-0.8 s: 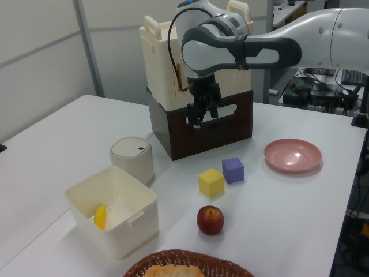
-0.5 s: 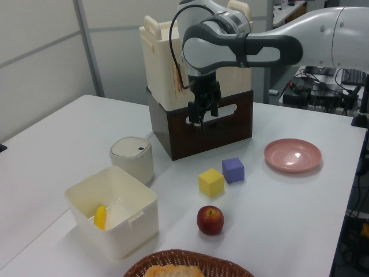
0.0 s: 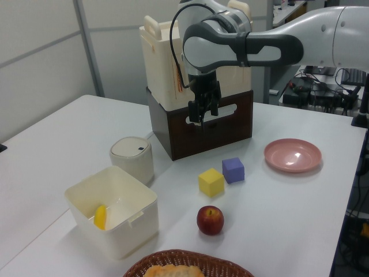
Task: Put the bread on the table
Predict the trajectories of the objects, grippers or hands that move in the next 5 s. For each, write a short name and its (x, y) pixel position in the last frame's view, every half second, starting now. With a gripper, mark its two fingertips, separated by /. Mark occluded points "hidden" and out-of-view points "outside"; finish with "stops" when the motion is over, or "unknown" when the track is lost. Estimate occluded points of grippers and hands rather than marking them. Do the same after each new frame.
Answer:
gripper: (215, 117)/(202, 132) (215, 117)/(202, 132) (215, 117)/(202, 132) (218, 120)/(206, 135) (220, 122)/(208, 138) (217, 135)/(207, 152) (221, 169)/(220, 189) (222, 215)/(230, 239) (226, 261)/outside outside outside

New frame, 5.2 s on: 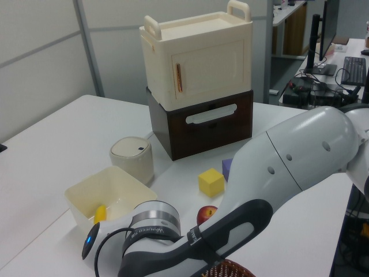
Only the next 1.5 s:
orange-topped bread roll: hidden (231, 273) (230, 215) (218, 190)
gripper: outside outside (219, 209)/(219, 212) (225, 159)/(222, 165)

